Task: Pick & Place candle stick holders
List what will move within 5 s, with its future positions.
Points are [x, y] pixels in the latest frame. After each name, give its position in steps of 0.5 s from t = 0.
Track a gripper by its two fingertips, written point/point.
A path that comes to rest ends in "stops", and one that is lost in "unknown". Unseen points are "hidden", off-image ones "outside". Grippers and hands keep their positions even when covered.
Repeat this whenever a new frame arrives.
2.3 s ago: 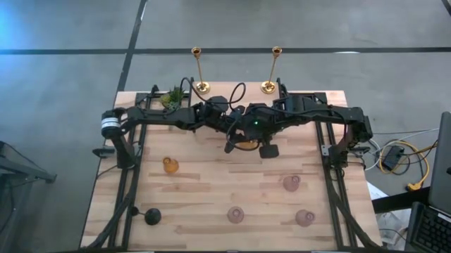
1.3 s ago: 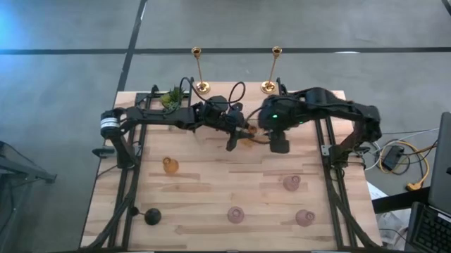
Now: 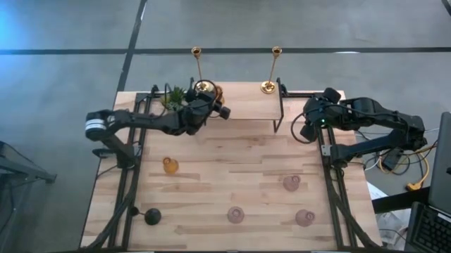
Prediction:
robot's left gripper: [216, 89]/[221, 92] [212, 86]/[216, 88] [211, 86]/[216, 88] [211, 87]/[216, 89] [211, 86]/[216, 89] [211, 86]/[218, 89] [211, 86]/[219, 90] [207, 87]/[218, 93] [204, 112]/[210, 121] [176, 140]/[183, 148] [162, 153]/[170, 160]

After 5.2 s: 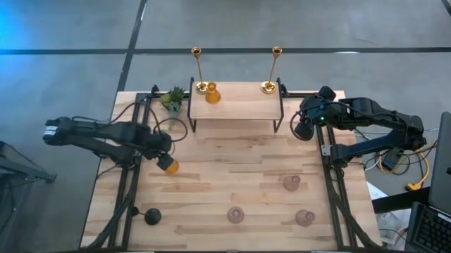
amber glass candle holder: [171, 165] [171, 165] [172, 166] [178, 165] [192, 157] [212, 142] [225, 137] [226, 135] [227, 134] [228, 134] [235, 127]
robot's left gripper: [158, 154]/[167, 162] [159, 152]/[168, 160] [164, 157]/[171, 163] [174, 161]/[175, 162] [189, 151]/[190, 152] [204, 137]/[204, 137] [218, 132]/[219, 132] [220, 131]/[220, 132] [223, 132]/[223, 133] stops
robot's right gripper: [297, 112]/[301, 106] [297, 112]/[301, 106] [297, 115]/[301, 109] [297, 114]/[300, 109] [271, 129]/[272, 123] [247, 141]/[247, 135] [226, 144]/[227, 135] [223, 143]/[224, 132] [223, 136]/[225, 126] [224, 134]/[225, 129] [230, 130]/[231, 125]

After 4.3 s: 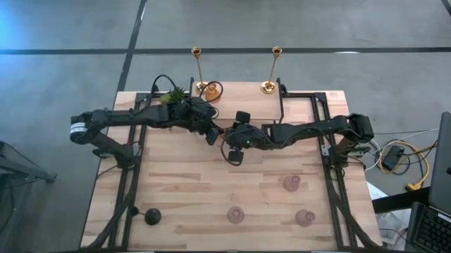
amber glass candle holder: [228, 134] [228, 134] [245, 117] [262, 99] [258, 100] [256, 98] [257, 96] stops
robot's left gripper: [223, 132]/[224, 133] [224, 132]/[225, 134] [220, 119]/[223, 124] [220, 108]/[223, 113] [216, 102]/[220, 108] [210, 100]/[213, 106] stops
robot's right gripper: [223, 135]/[225, 128] [225, 133]/[226, 129] [242, 114]/[245, 110] [259, 96]/[263, 94] [254, 95]/[257, 93] [254, 93]/[258, 91] [256, 90]/[260, 88] stops

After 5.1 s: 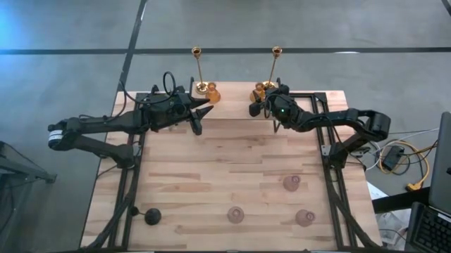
robot's left gripper: [210, 100]/[213, 106] [210, 100]/[213, 106] [210, 100]/[213, 106] [211, 110]/[213, 116] [211, 110]/[213, 117] [211, 110]/[213, 116] [211, 110]/[213, 116] [213, 137]/[213, 144] [202, 150]/[202, 156] [189, 145]/[190, 151] [195, 138]/[197, 145]
robot's right gripper: [253, 91]/[261, 86] [255, 92]/[264, 86] [261, 102]/[269, 95] [267, 130]/[269, 122] [279, 148]/[279, 147] [278, 147]/[278, 147] [278, 147]/[278, 147] [278, 147]/[278, 147] [278, 147]/[278, 147] [278, 145]/[278, 145] [274, 145]/[274, 145]

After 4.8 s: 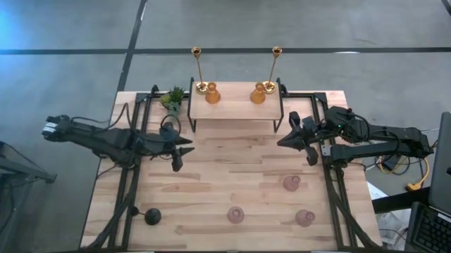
robot's left gripper: [193, 142]/[195, 148] [197, 130]/[199, 136] [194, 115]/[197, 120] [194, 114]/[197, 120] [196, 117]/[199, 123] stops
robot's right gripper: [277, 144]/[277, 144] [273, 143]/[273, 143] [284, 135]/[284, 135] [306, 155]/[306, 155] [314, 176]/[314, 176] [314, 181]/[314, 181] [311, 187]/[312, 181] [300, 189]/[303, 179] [291, 186]/[294, 178] [285, 183]/[289, 177] [282, 180]/[287, 173]

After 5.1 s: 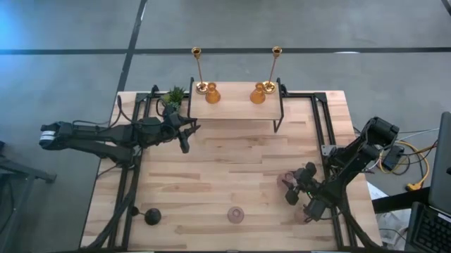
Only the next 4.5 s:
pink glass candle holder: [285, 181] [285, 180] [285, 164] [263, 128] [247, 110] [236, 97] [237, 88] [237, 83] stops
robot's right gripper: [281, 180]/[287, 172] [282, 177]/[285, 174] [277, 162]/[280, 158] [254, 123]/[257, 119] [233, 103]/[237, 100] [229, 91]/[234, 89] [232, 80]/[237, 78] [231, 78]/[234, 74] [227, 79]/[231, 76] [229, 75]/[233, 72]

